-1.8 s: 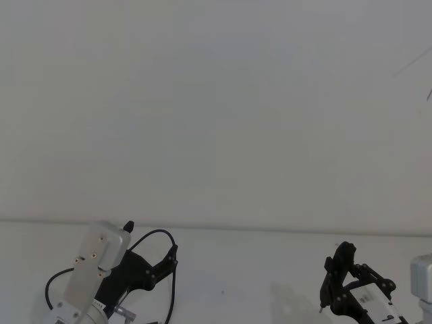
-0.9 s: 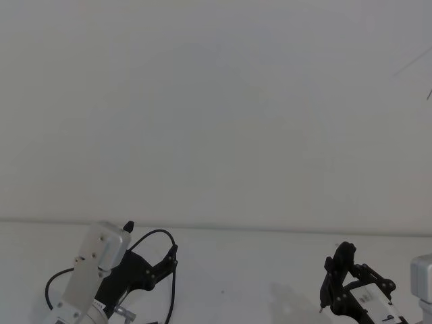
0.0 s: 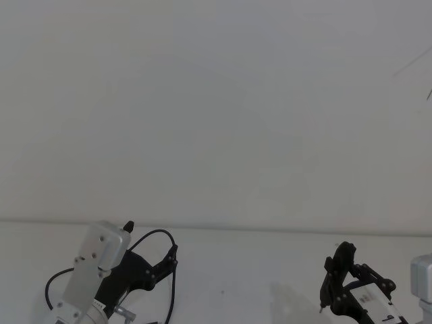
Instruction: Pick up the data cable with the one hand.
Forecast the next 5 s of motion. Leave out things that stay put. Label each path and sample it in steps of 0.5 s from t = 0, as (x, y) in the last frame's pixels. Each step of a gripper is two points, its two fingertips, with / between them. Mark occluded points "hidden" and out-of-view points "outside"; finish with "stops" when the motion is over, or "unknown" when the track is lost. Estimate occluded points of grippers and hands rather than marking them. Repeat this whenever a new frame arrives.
left gripper: (131, 222)/(176, 246) (136, 221)/(179, 249) (144, 223)/(183, 256) (165, 235)/(195, 280) (185, 255)/(207, 298) (205, 280)/(220, 311) (225, 304)/(234, 323) outside outside outside outside

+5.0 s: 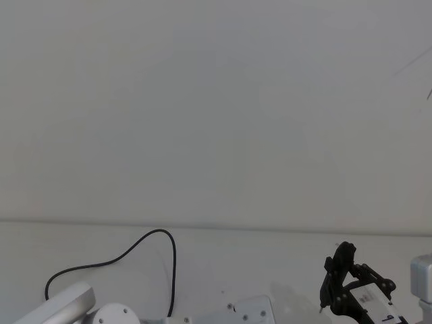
black data cable: (140, 279) (142, 279) (140, 277) (146, 274) (156, 271) (160, 268) stops
dark electric screwdriver: (336, 275) (336, 275) (337, 274) (351, 259) (375, 239) (383, 229) (377, 226) (365, 229) (358, 233) (354, 235) (355, 236)
left gripper: outside outside outside outside (248, 296)/(251, 303) (248, 292)/(251, 299) (247, 287)/(250, 294) stops
right gripper: (329, 259)/(343, 257) (329, 259)/(343, 257) (329, 258)/(344, 256) (344, 243)/(359, 242) (369, 222)/(384, 223) (379, 211)/(392, 214) (375, 207)/(387, 210) (363, 211)/(375, 214) (356, 215)/(367, 218) (352, 217)/(364, 220) (352, 218)/(364, 220)

